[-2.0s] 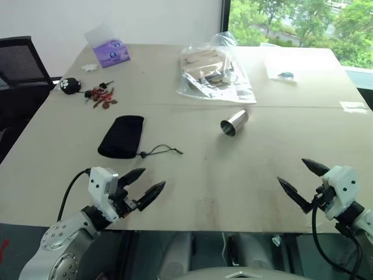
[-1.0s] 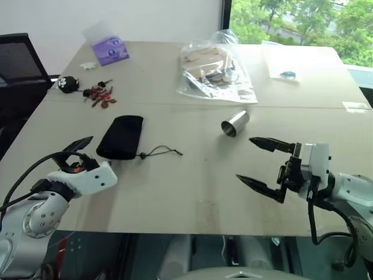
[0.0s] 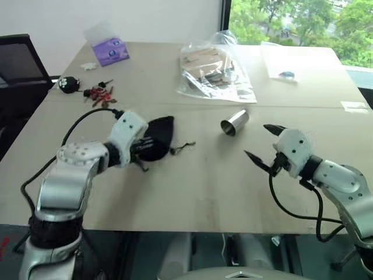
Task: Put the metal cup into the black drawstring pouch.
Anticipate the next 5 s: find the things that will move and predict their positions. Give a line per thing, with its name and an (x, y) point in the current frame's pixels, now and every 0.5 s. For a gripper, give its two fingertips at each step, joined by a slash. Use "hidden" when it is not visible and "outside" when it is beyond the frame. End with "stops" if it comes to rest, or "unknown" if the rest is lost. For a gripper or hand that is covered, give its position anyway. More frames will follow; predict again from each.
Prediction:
black drawstring pouch: (155, 139) (173, 131) (169, 126) (166, 124) (167, 124) (167, 123) (167, 123) (171, 121) (170, 120) (179, 118) (182, 124)
metal cup: (234, 123) (234, 123) (234, 123) (227, 115) (208, 106) (217, 115) (227, 127) (233, 144) (237, 141) (218, 148) (209, 149)
left gripper: (157, 141)/(159, 145) (181, 131)/(182, 136) (177, 125)/(178, 129) (174, 124)/(175, 128) (175, 123)/(176, 127) (176, 123)/(177, 127) (178, 123)/(178, 127) (181, 119)/(181, 123) (179, 118)/(180, 122) (186, 114)/(186, 117) (189, 120)/(189, 124)
right gripper: (244, 150)/(263, 125) (248, 140)/(270, 120) (234, 128)/(252, 114) (225, 120)/(235, 110) (203, 104)/(211, 100) (216, 116)/(222, 111) (231, 129)/(235, 125) (240, 147)/(244, 142) (242, 143)/(247, 137) (228, 149)/(231, 142) (220, 147)/(222, 141)

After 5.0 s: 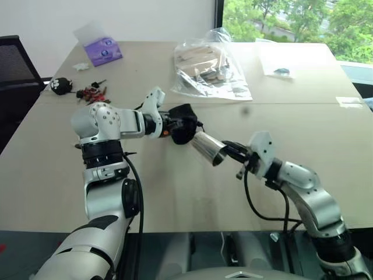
black drawstring pouch: (182, 124) (180, 126) (177, 123) (176, 120) (176, 119) (175, 118) (176, 117) (173, 116) (171, 116) (172, 116) (178, 115)
metal cup: (209, 149) (200, 148) (190, 138) (183, 130) (181, 127) (180, 124) (181, 123) (176, 121) (173, 123) (175, 123) (181, 119)
left gripper: (189, 120)/(189, 124) (192, 129)/(192, 133) (197, 130)/(197, 134) (195, 125)/(195, 129) (189, 120)/(190, 124) (184, 116)/(184, 118) (185, 112)/(186, 115) (176, 109)/(177, 112) (172, 111)/(173, 114) (173, 112)/(174, 115) (176, 110)/(176, 113)
right gripper: (220, 147)/(222, 141) (209, 147)/(211, 142) (196, 136)/(199, 132) (192, 131)/(196, 125) (195, 132)/(201, 122) (198, 133)/(206, 120) (197, 135)/(203, 120) (197, 125)/(201, 119) (200, 115)/(203, 112) (210, 99)/(213, 97) (217, 79)/(220, 77)

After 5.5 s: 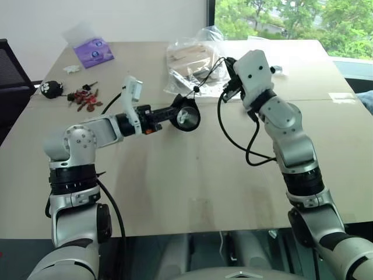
black drawstring pouch: (185, 113) (208, 105) (213, 102) (214, 97) (216, 99) (218, 102) (214, 105) (206, 107) (198, 110) (191, 105) (205, 121)
metal cup: (186, 116) hidden (213, 103) hidden hidden (219, 104) (217, 104) hidden hidden hidden hidden
left gripper: (178, 108)/(179, 111) (179, 95)/(182, 98) (201, 75)/(212, 82) (214, 64)/(226, 70) (211, 63)/(222, 70) (208, 62)/(218, 70) (204, 62)/(214, 68) (203, 71)/(210, 76) (201, 81)/(207, 85) (203, 80)/(206, 85) (231, 127)/(244, 143)
right gripper: (224, 60)/(227, 57) (225, 22)/(228, 20) (220, 5)/(223, 2) (216, 6)/(220, 3) (220, 6)/(224, 4) (224, 7)/(228, 4) (232, 6)/(236, 4) (249, 4)/(253, 2) (267, 2)/(270, 1) (287, 26)/(295, 19) (303, 141)/(308, 138)

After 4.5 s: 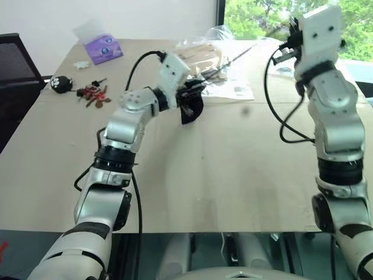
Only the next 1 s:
black drawstring pouch: (191, 105) (205, 121) (208, 124)
left gripper: (203, 80)/(206, 85) (231, 127)/(244, 143) (174, 116)/(194, 129)
right gripper: (287, 26)/(295, 19) (303, 141)/(308, 138) (294, 165)/(312, 154)

